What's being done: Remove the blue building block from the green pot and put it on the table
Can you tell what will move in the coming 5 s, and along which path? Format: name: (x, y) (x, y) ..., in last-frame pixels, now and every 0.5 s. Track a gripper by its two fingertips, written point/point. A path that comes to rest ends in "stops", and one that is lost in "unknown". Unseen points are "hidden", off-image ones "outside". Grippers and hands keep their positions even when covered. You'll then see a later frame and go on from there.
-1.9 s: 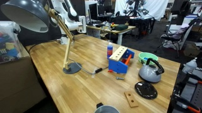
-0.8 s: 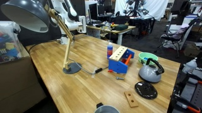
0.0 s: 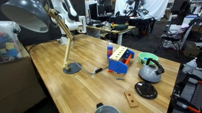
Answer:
gripper: (179, 25)/(173, 24) (171, 27)/(162, 27) (168, 29)/(158, 28) (167, 29)/(156, 29) (164, 34)/(151, 33) (161, 36)/(148, 35) (160, 40)/(147, 38) (156, 48)/(145, 47) (156, 49)/(144, 48) (156, 52)/(145, 51) (154, 57)/(143, 56)

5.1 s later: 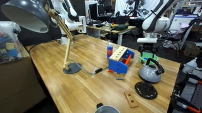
blue building block: (146, 59) hidden hidden hidden (144, 57) (145, 50) (147, 49) (149, 49) (150, 48) (146, 48) (143, 52)
gripper: (153, 58)/(142, 56) (152, 60)/(142, 58) (150, 59)/(143, 58) (148, 59)/(144, 59) (148, 57)/(144, 57) (149, 50)/(145, 50) (150, 47)/(145, 47) (150, 48)/(145, 47) (152, 47)/(147, 47) (147, 46)/(142, 46) (143, 51)/(138, 51)

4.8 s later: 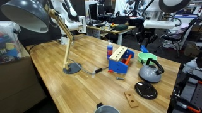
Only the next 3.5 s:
blue building block: (144, 49) (141, 56) (139, 60) (139, 60) (137, 64) (135, 67) (135, 73) (131, 74)
gripper: (145, 48)/(140, 48) (141, 55)/(136, 55) (139, 58)/(134, 58) (139, 58)/(135, 58) (139, 63)/(134, 63) (137, 66)/(132, 66) (138, 67)/(132, 67) (141, 64)/(128, 62)

